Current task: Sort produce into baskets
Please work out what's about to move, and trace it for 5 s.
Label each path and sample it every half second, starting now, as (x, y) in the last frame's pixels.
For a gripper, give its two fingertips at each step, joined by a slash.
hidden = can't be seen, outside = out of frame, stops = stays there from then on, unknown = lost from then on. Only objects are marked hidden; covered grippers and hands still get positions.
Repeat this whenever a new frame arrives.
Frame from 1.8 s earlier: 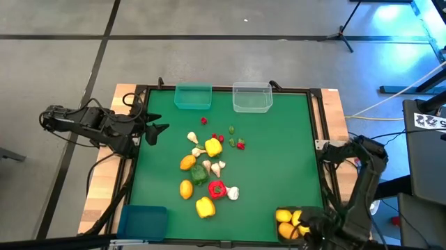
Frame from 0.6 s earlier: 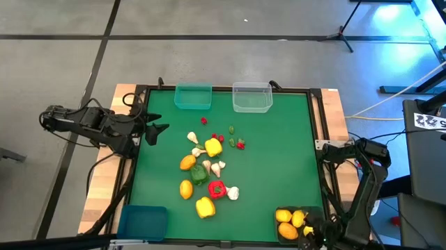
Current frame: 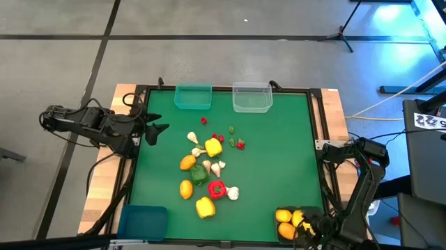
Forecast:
robot's left gripper: (162, 117)/(169, 125) (162, 117)/(169, 125) (162, 117)/(169, 125) (162, 117)/(169, 125) (163, 120)/(170, 128) (174, 147)/(177, 160) (170, 163)/(172, 177) (182, 181)/(175, 195) (189, 181)/(179, 193) (191, 184)/(179, 193) (191, 186)/(180, 194)
robot's right gripper: (311, 235)/(321, 226) (298, 231)/(308, 221) (245, 195)/(254, 184) (214, 163)/(222, 155) (205, 190)/(210, 178) (203, 189)/(208, 177) (195, 185)/(199, 171) (209, 183)/(212, 168) (217, 191)/(219, 174) (222, 192)/(224, 176) (223, 192)/(226, 175)

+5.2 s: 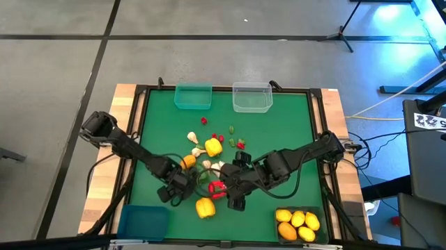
orange mango: hidden (194, 182) (203, 149) (203, 147) (204, 146) (204, 146) (204, 146) (204, 146) (204, 146) (208, 150) (222, 163)
robot's left gripper: (191, 185)/(181, 193) (198, 176)/(191, 187) (209, 145)/(206, 158) (211, 143)/(207, 157) (211, 140)/(207, 155) (211, 140)/(207, 155) (211, 140)/(207, 155) (211, 141)/(207, 156) (211, 141)/(208, 156) (211, 142)/(205, 160) (196, 142)/(191, 159)
robot's right gripper: (225, 192)/(228, 176) (234, 204)/(237, 186) (226, 185)/(234, 167) (206, 159)/(215, 142) (203, 154)/(211, 137) (201, 160)/(208, 139) (200, 156)/(208, 137) (202, 153)/(206, 141) (203, 152)/(207, 142) (203, 152)/(207, 142) (231, 178)/(235, 168)

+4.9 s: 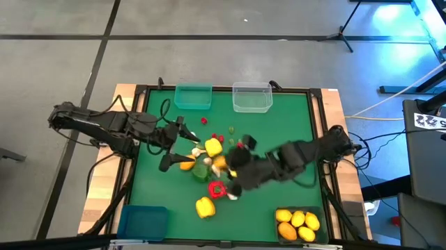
robot's left gripper: (199, 142)/(194, 160) (194, 140)/(190, 158) (194, 138)/(191, 156) (195, 137)/(191, 154) (195, 137)/(192, 154) (194, 136)/(192, 153) (185, 139)/(187, 154) (187, 147)/(190, 162) (184, 152)/(189, 165) stops
robot's right gripper: (221, 169)/(225, 160) (266, 211)/(272, 203) (294, 223)/(302, 218) (313, 221)/(322, 218) (310, 221)/(319, 216) (309, 222)/(321, 215) (305, 220)/(317, 213) (304, 219)/(316, 213) stops

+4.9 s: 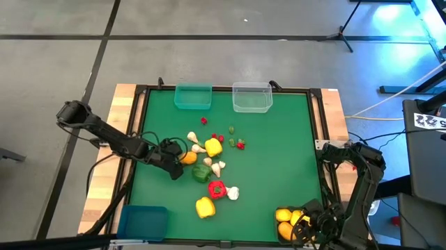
orange mango: (187, 158) (188, 156) (189, 157) (191, 152) (191, 143) (187, 136) (178, 142) stops
robot's left gripper: (182, 153)/(187, 165) (184, 153)/(188, 163) (185, 156)/(188, 163) (187, 153)/(189, 160) (188, 139)/(186, 146) (186, 137)/(184, 144) (180, 143)/(174, 151) stops
robot's right gripper: (302, 220)/(313, 213) (301, 220)/(312, 213) (284, 210)/(295, 204) (260, 188)/(270, 182) (244, 157)/(252, 153) (218, 170)/(228, 159) (194, 159)/(201, 146) (185, 153)/(196, 131) (178, 147)/(188, 127) (174, 150)/(183, 130) (173, 145)/(180, 130)

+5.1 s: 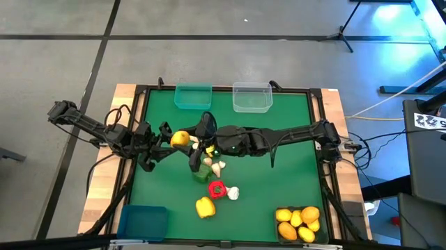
orange mango: (180, 140) (180, 141) (204, 156) (240, 180) hidden hidden hidden (311, 236) stops
robot's left gripper: (181, 141)/(177, 150) (183, 142)/(178, 152) (188, 147)/(185, 160) (188, 149)/(185, 160) (188, 147)/(185, 158) (188, 147)/(185, 158) (188, 147)/(186, 158) (188, 147)/(186, 157) (188, 145)/(186, 155) (189, 143)/(189, 155) (188, 140)/(187, 153)
robot's right gripper: (173, 144)/(179, 131) (174, 144)/(179, 133) (188, 155)/(193, 145) (262, 200)/(270, 193) (303, 229)/(313, 225) (308, 229)/(318, 225) (306, 229)/(321, 223) (295, 222)/(308, 216) (261, 190)/(274, 182) (228, 167)/(239, 158) (214, 164)/(224, 156)

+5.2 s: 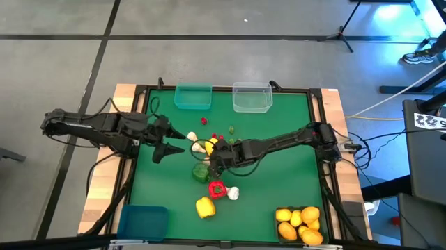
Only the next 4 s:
yellow bell pepper: (213, 147) (213, 147) (213, 147) (213, 147) (211, 147) (206, 149) stops
robot's left gripper: (185, 138)/(184, 150) (184, 137)/(183, 149) (183, 136)/(182, 149) (183, 135)/(183, 148) (183, 135)/(183, 148) (182, 134)/(183, 146) (180, 137)/(182, 149) (196, 146)/(198, 158) (204, 140)/(206, 152)
robot's right gripper: (215, 165)/(224, 156) (218, 162)/(227, 155) (215, 160)/(225, 152) (215, 157)/(225, 150) (215, 155)/(223, 149) (219, 154)/(219, 154) (216, 153)/(218, 152) (223, 152)/(233, 144) (232, 151)/(243, 143)

